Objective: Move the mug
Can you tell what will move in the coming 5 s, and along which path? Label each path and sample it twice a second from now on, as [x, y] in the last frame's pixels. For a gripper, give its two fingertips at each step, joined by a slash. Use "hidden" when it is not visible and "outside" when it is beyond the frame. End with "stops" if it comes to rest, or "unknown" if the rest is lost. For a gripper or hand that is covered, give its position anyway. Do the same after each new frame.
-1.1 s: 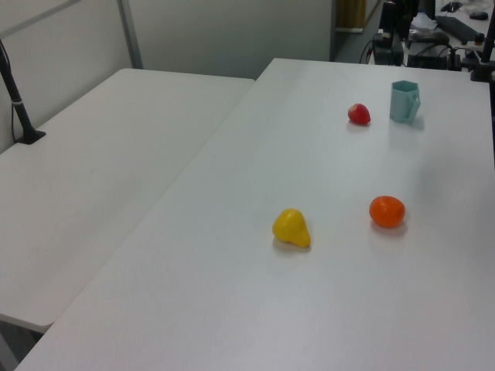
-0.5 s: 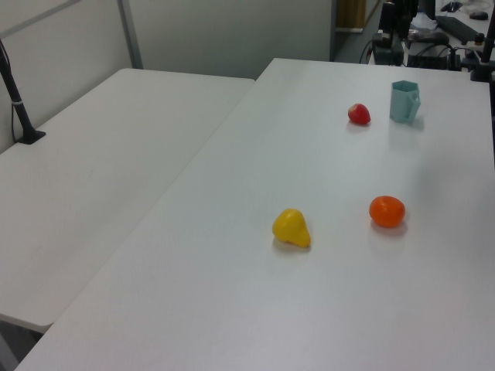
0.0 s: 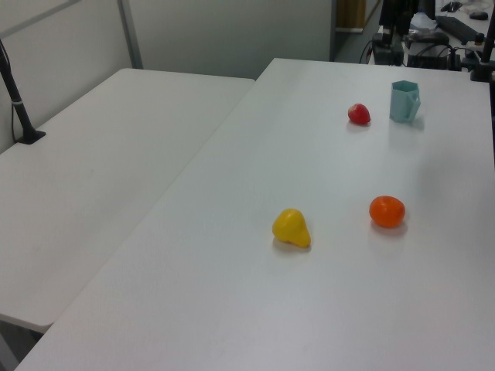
gripper: [403, 34]/[386, 44] [407, 24]/[389, 33] [414, 33]/[389, 38] [428, 50]/[401, 55] [431, 83]/[406, 87] [430, 97]/[407, 101] [426, 103]/[406, 108] [421, 105]/[403, 109] [419, 108]/[406, 111] stops

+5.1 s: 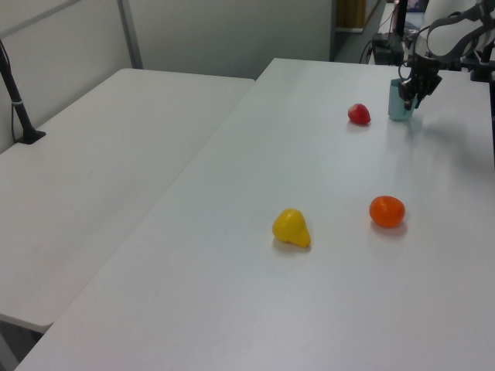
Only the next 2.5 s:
teal hexagonal mug: [402, 99] [387, 81] [351, 95] [333, 133] [327, 153] [327, 155]
gripper: [415, 107]/[408, 109] [401, 90]/[395, 92] [367, 97]/[362, 101] [350, 138]/[346, 142] [348, 157]/[344, 162] [353, 154]/[342, 167]

